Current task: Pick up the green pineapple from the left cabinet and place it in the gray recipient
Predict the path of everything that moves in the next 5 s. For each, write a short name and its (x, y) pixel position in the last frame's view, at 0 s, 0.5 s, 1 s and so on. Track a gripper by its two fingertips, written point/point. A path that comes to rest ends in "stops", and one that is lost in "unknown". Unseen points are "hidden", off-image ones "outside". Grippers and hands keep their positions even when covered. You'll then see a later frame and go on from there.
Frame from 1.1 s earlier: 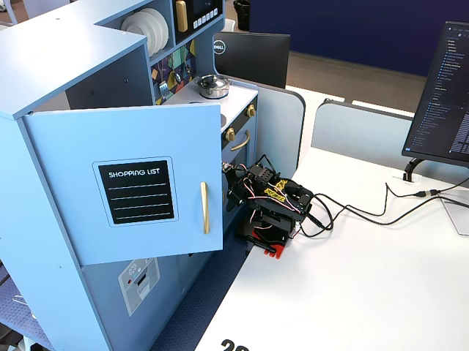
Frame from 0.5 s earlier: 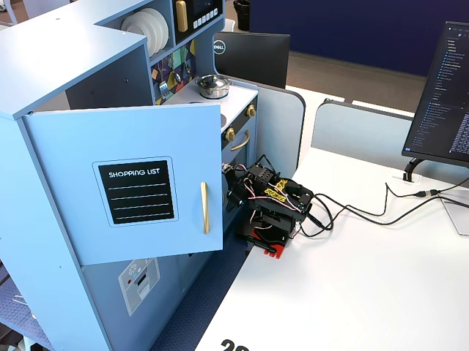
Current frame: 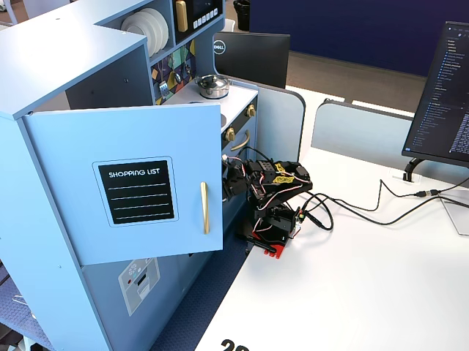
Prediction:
green toy pineapple: hidden hidden hidden hidden hidden hidden hidden (210, 124) (190, 115) (171, 106) hidden
black robot gripper: (208, 206)/(210, 203) (195, 196)/(199, 189) (181, 193)/(186, 180) (170, 190)/(176, 177) (161, 188)/(166, 177) (164, 181)/(168, 174) (187, 157)/(190, 149) (207, 128)/(211, 120) (188, 121)/(192, 113) (169, 114)/(174, 107) (167, 122)/(178, 108)

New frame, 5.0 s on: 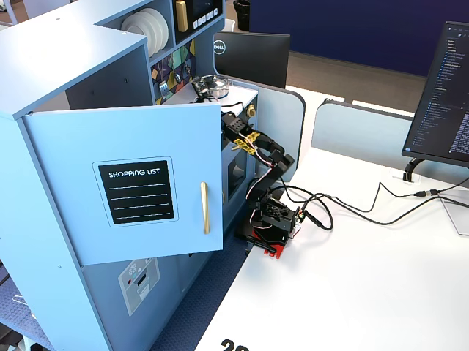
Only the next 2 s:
black robot gripper: (167, 122)/(178, 108) (203, 159)/(207, 150) (222, 205)/(224, 202) (226, 213)/(228, 211) (226, 213)/(228, 211)

